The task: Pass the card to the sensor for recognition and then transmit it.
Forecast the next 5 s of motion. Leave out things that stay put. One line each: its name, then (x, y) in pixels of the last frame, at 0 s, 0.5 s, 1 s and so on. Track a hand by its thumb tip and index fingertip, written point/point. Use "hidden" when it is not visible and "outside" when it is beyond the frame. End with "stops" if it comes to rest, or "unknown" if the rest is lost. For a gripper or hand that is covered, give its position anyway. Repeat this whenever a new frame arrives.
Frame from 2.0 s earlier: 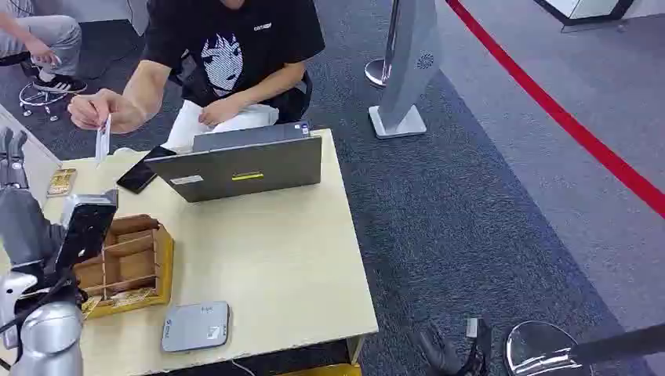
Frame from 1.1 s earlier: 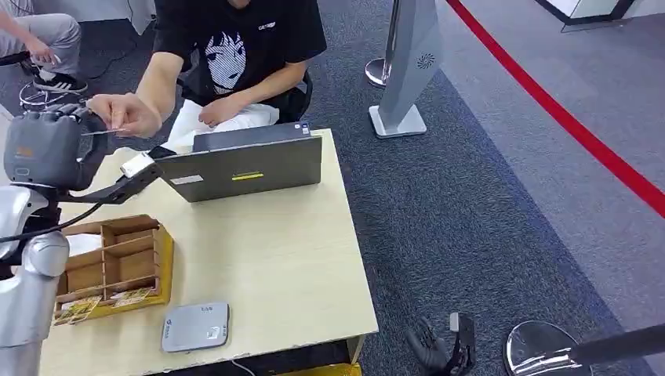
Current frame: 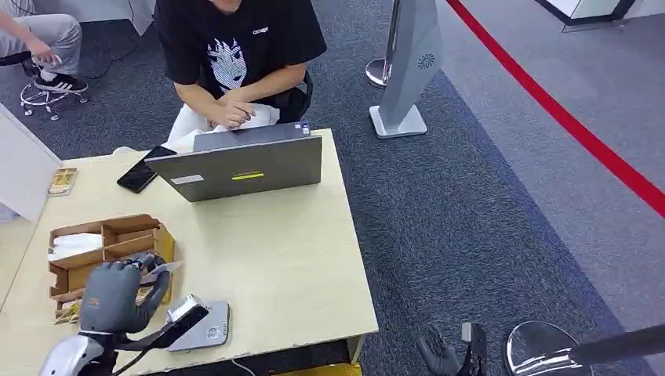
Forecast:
white card: (161, 271) (213, 307) (201, 278) (132, 183) (107, 168) (96, 173) (90, 177) stops
left robot hand: (165, 274)/(159, 260) (216, 313)/(209, 295) (204, 283)/(198, 267) (134, 189)/(124, 175) (114, 185)/(103, 164) (129, 240)/(106, 187) (140, 289)/(121, 225) (143, 314)/(136, 251) (145, 313)/(141, 251) (150, 305)/(147, 270) (135, 296)/(131, 280)
right robot hand: (441, 338)/(425, 328) (439, 331)/(423, 323) (436, 329)/(419, 322) (430, 332)/(413, 326) (428, 328)/(409, 320) (432, 330)/(415, 322) stops
human hand on the left: (248, 108)/(249, 118) (244, 105)/(244, 115) (235, 102)/(235, 111) (173, 99)/(174, 107) (101, 157)/(114, 167) (99, 158)/(95, 164) (136, 133)/(122, 142) (191, 109)/(182, 119) (210, 111)/(204, 122) (209, 115)/(204, 127) (207, 114)/(202, 127)
human hand on the right: (217, 103)/(210, 122) (216, 100)/(209, 118) (215, 102)/(209, 119) (205, 108)/(200, 121) (206, 108)/(201, 120) (205, 108)/(200, 120) (206, 107)/(201, 119) (208, 98)/(204, 111) (206, 105)/(202, 119) (203, 110)/(199, 123) (202, 111)/(198, 124)
bystander's hand: (56, 53)/(57, 62) (57, 53)/(58, 62) (58, 53)/(59, 63) (58, 54)/(59, 64) (58, 53)/(59, 63) (58, 53)/(59, 63) (58, 53)/(59, 62) (58, 53)/(59, 62) (58, 53)/(59, 62) (58, 53)/(59, 62) (63, 38)/(62, 47)

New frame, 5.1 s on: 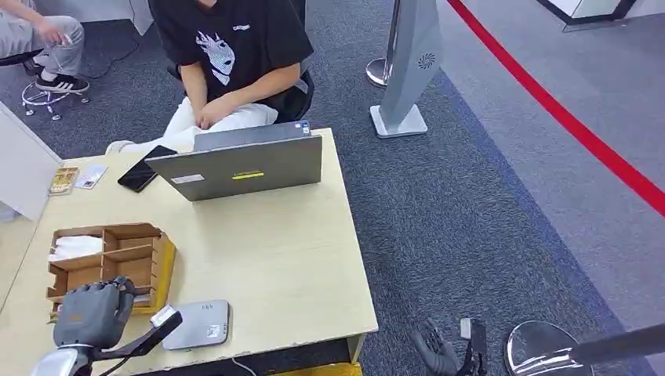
left robot hand: (131, 294)/(127, 281) (83, 246)/(81, 235) (139, 270)/(127, 211) (170, 319)/(179, 254) (154, 333)/(163, 268) (118, 342)/(121, 274) (97, 338)/(96, 272) (105, 324)/(101, 270) (102, 299)/(100, 278) (83, 244)/(80, 226) (64, 189)/(60, 173)
right robot hand: (435, 332)/(419, 324) (437, 333)/(421, 325) (439, 336)/(422, 327) (442, 336)/(425, 327) (444, 336)/(429, 327) (452, 339)/(436, 329) (451, 339)/(435, 329) (449, 339)/(433, 329) (449, 338)/(433, 329) (445, 337)/(429, 328) (441, 336)/(424, 328)
human hand on the left: (207, 114)/(202, 127) (208, 115)/(203, 128) (207, 115)/(202, 128) (207, 115)/(202, 128) (207, 115)/(202, 128) (207, 115)/(202, 128) (207, 115)/(202, 128) (207, 115)/(202, 128) (197, 116)/(192, 129) (148, 122)/(141, 133) (99, 128)/(91, 137)

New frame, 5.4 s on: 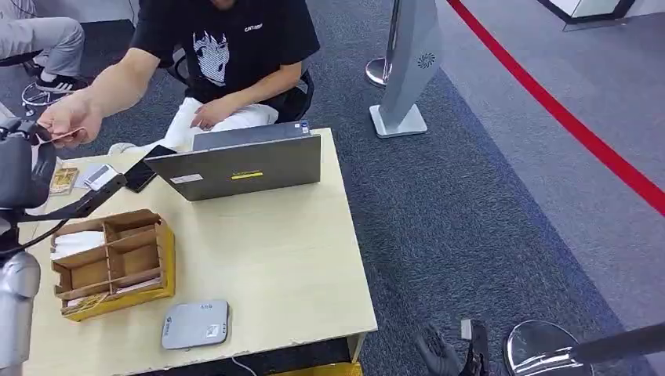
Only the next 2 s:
yellow card: (63, 136) (64, 154) (64, 172) (65, 180) (66, 180)
right robot hand: (437, 336)/(421, 327) (446, 345)/(428, 336) (454, 355)/(435, 344) (450, 363)/(431, 353) (437, 368)/(419, 361)
human hand on the left: (60, 133)/(51, 140) (91, 163)/(70, 174) (122, 194)/(89, 209) (179, 177)/(155, 192) (254, 129)/(252, 142)
human hand on the right: (197, 111)/(191, 126) (198, 112)/(192, 126) (199, 112)/(194, 127) (203, 113)/(198, 127) (210, 115)/(204, 129)

